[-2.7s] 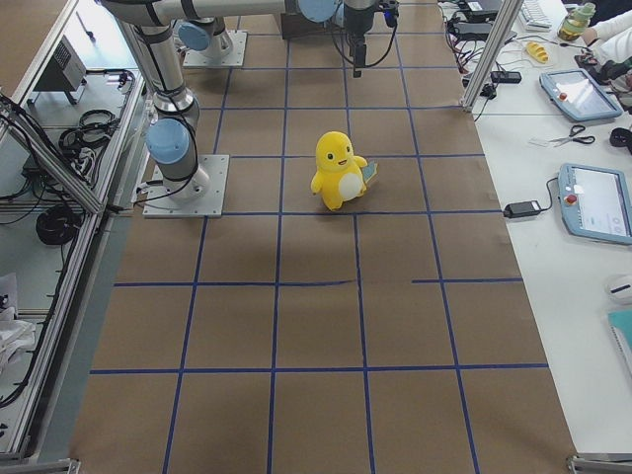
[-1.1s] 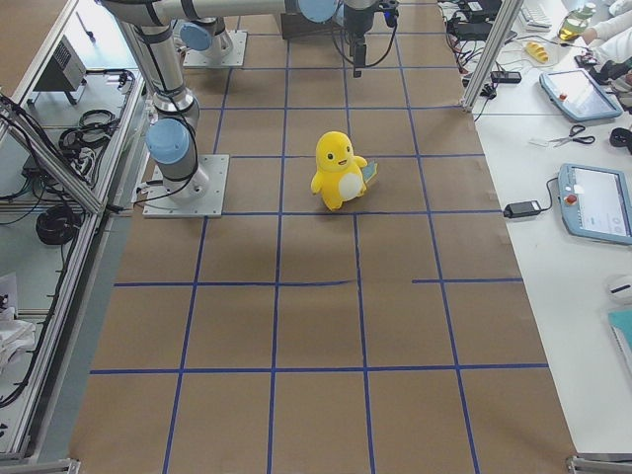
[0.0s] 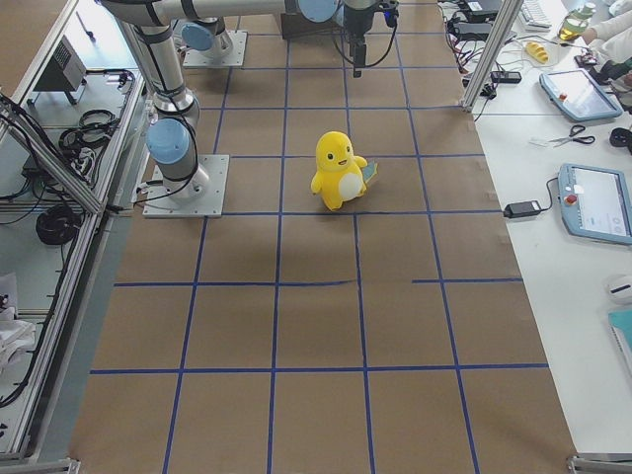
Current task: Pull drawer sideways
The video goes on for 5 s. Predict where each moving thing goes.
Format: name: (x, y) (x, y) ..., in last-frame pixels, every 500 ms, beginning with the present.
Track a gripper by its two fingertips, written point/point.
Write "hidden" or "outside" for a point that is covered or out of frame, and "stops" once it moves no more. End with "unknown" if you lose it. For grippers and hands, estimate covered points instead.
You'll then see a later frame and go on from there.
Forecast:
robot's left gripper: outside/(317, 5) outside/(317, 1) outside/(318, 1) outside/(318, 2) outside/(318, 3) outside/(319, 5) (321, 1)/(319, 6) (321, 2)/(320, 8) stops

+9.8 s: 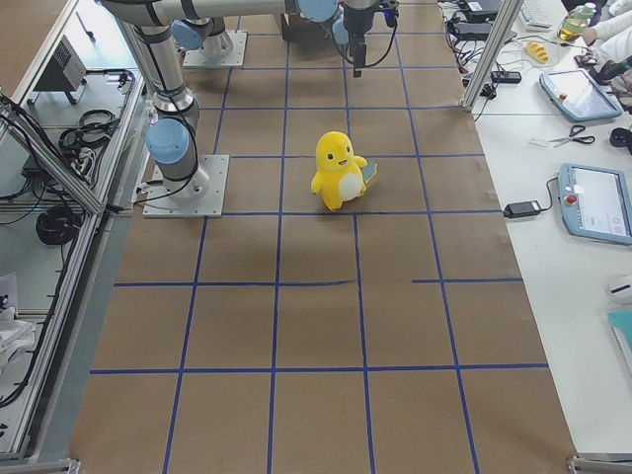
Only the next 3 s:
robot's left gripper: (327, 12)/(325, 17) (328, 9)/(325, 20) outside/(327, 21) outside/(323, 4) outside outside outside

